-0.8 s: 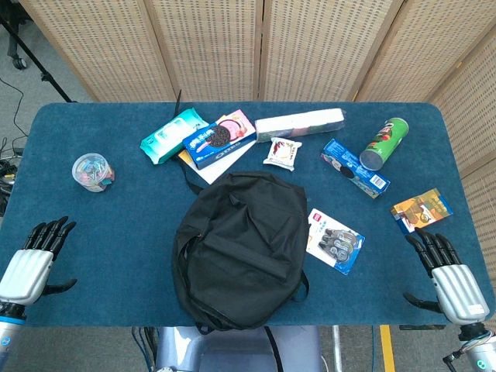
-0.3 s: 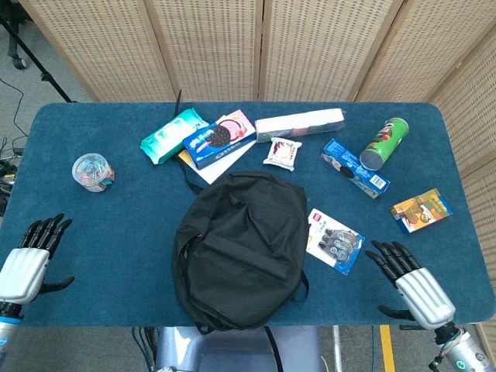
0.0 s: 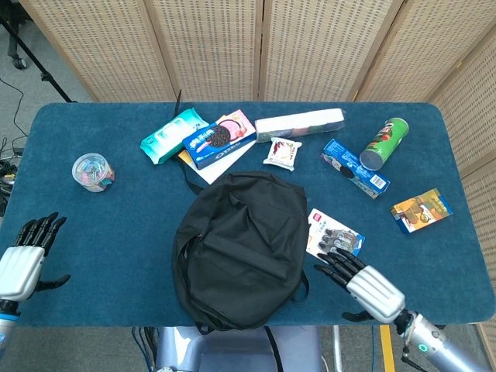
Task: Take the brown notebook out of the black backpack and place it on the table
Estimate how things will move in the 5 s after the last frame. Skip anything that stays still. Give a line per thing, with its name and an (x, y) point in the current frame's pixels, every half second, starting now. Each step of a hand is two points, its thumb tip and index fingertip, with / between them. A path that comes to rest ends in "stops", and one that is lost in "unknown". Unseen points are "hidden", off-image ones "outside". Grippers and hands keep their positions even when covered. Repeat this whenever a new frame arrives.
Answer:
left hand: (71, 275)/(67, 218) (68, 274)/(64, 217) (66, 273)/(60, 215) (71, 275)/(68, 217) (89, 276)/(92, 219) (137, 284)/(149, 232) (186, 299)/(214, 254) (212, 291)/(241, 254) (229, 281)/(255, 250) (241, 277)/(262, 247) (243, 267)/(258, 240)
right hand: (342, 315)/(314, 266) (288, 334)/(250, 291) (254, 319)/(227, 288) (251, 294)/(235, 270) (259, 259)/(248, 236) (274, 229)/(264, 201) (277, 229)/(270, 200) (281, 226)/(276, 193) (284, 227)/(279, 193) (284, 228)/(279, 194) (273, 228)/(268, 195)

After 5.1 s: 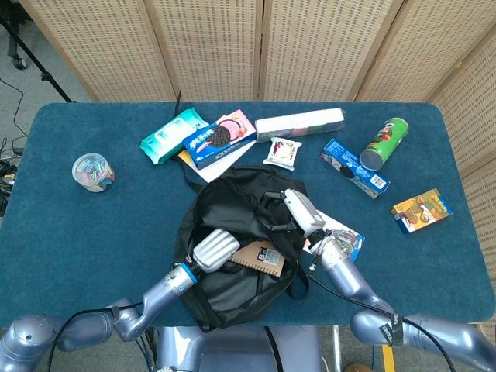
brown spiral notebook: (247, 253) (247, 250) (246, 247) (242, 242) (236, 241) (237, 241) (218, 226) (152, 202) (99, 202) (115, 208) (115, 207)
left hand: (243, 265)/(257, 238) (245, 262)/(260, 235) (247, 259)/(262, 234) (243, 253)/(256, 236) (236, 251)/(249, 234) (226, 243)/(240, 230) (196, 224)/(214, 213) (136, 205)/(156, 197) (101, 209)/(110, 192) (96, 224)/(84, 172) (69, 227)/(50, 178)
right hand: (270, 228)/(265, 195) (252, 230)/(246, 197) (249, 231)/(243, 198) (256, 226)/(251, 194) (266, 223)/(262, 192) (274, 224)/(270, 194) (279, 226)/(275, 197) (285, 239)/(279, 212) (293, 252)/(285, 223) (305, 255)/(292, 224) (347, 235)/(333, 205)

